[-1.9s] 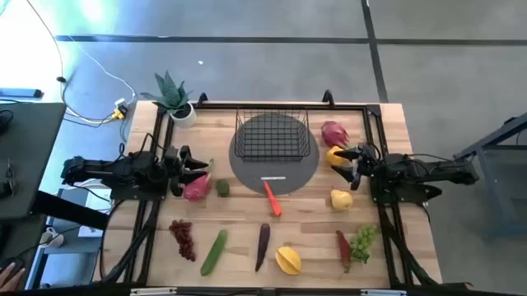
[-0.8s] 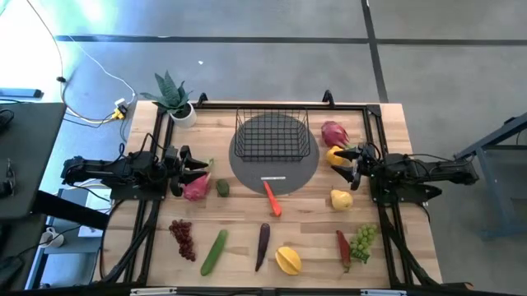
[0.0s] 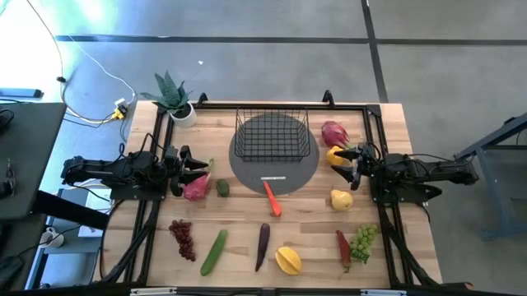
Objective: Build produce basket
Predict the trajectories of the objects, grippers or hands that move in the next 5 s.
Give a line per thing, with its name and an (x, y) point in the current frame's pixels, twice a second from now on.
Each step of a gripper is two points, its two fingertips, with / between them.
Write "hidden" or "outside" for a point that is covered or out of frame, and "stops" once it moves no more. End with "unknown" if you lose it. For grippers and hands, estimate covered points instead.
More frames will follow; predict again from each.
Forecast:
robot's left gripper: (208, 166)/(207, 173) (208, 166)/(207, 173) (208, 166)/(207, 173) (208, 159)/(207, 164) (206, 153)/(207, 157) (202, 155)/(206, 159) (196, 166)/(201, 169) (190, 169)/(200, 174) (188, 170)/(204, 177) (187, 172)/(205, 181) (185, 177)/(203, 186)

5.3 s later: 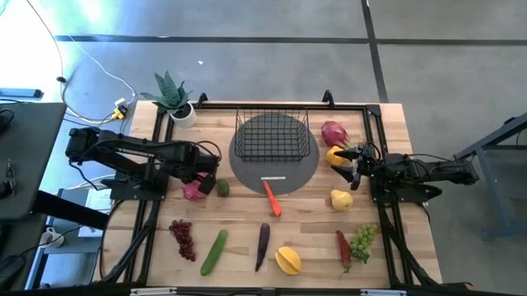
pink dragon fruit: (198, 183) (197, 186) (197, 183) (202, 169) (218, 141) (238, 123) (245, 122) (249, 125) stops
robot's left gripper: (185, 179)/(203, 189) (185, 181)/(202, 192) (187, 179)/(199, 188) (193, 169)/(204, 175) (210, 143)/(221, 150) (232, 125)/(243, 131) (245, 125)/(255, 131) (246, 129)/(256, 134) (244, 130)/(257, 136) stops

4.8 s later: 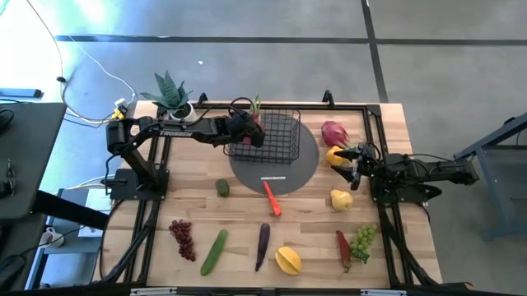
pink dragon fruit: (252, 126) (253, 127) (249, 132) (245, 135) (247, 139) (249, 145) stops
robot's left gripper: (242, 127)/(259, 133) (242, 127)/(259, 134) (236, 128)/(254, 136) (234, 132)/(251, 139) (232, 131)/(249, 139) (235, 130)/(251, 140) (248, 129)/(261, 141) (254, 128)/(267, 137) (252, 131)/(267, 136) (235, 129)/(252, 134) (219, 125)/(238, 132)
robot's right gripper: (331, 165)/(333, 153) (331, 165)/(333, 153) (331, 165)/(333, 153) (331, 165)/(333, 153) (331, 165)/(333, 153) (331, 165)/(333, 153) (331, 165)/(333, 153) (331, 165)/(333, 153) (331, 164)/(333, 153) (339, 147)/(341, 139) (352, 129)/(360, 121)

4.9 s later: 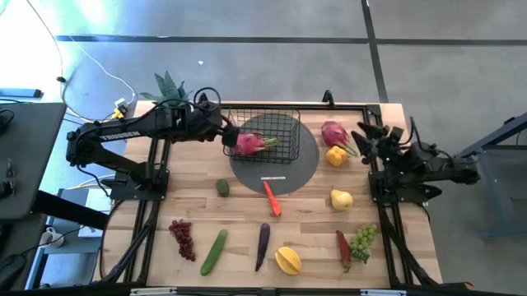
robot's right gripper: (351, 131)/(357, 123) (354, 126)/(365, 120) (352, 122)/(366, 120) (345, 125)/(359, 124) (343, 129)/(358, 128) (343, 136)/(356, 131) (339, 143)/(352, 137) (334, 139)/(347, 133) (329, 130)/(342, 125) (328, 133)/(340, 128) (329, 135)/(339, 131)

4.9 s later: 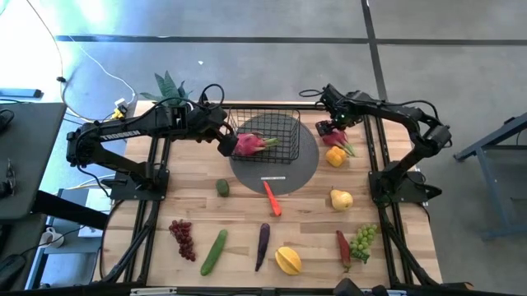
pink dragon fruit: (336, 136) (336, 136) (338, 136) (336, 130) (323, 117) (307, 106) (290, 98) (275, 107) (267, 119) (263, 123) (261, 123)
robot's right gripper: (328, 135)/(340, 131) (331, 135)/(336, 134) (334, 131)/(337, 131) (333, 124)/(336, 123) (327, 111)/(330, 111) (309, 102)/(311, 102) (297, 93)/(298, 92) (276, 101)/(278, 100) (270, 120)/(272, 119) (262, 121)/(264, 119) (263, 121)/(265, 119)

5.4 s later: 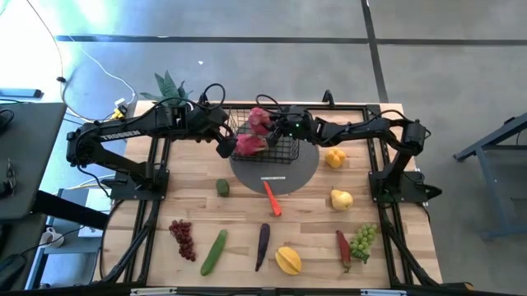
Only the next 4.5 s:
pink dragon fruit: (261, 123) (259, 121) (256, 119) (261, 131) (267, 133) stops
robot's left gripper: (223, 124)/(237, 140) (223, 124)/(237, 140) (223, 124)/(237, 140) (223, 124)/(237, 140) (223, 124)/(237, 140) (224, 134)/(235, 151) (217, 156)/(228, 174) (212, 179)/(225, 195) (208, 195)/(222, 210) (205, 210)/(220, 227)
robot's right gripper: (262, 123)/(266, 118) (258, 121)/(265, 114) (256, 119)/(262, 111) (254, 122)/(262, 112) (252, 122)/(261, 110) (258, 117)/(268, 107) (266, 115)/(277, 105) (276, 139)/(284, 126) (287, 165)/(293, 150) (299, 180)/(307, 164)

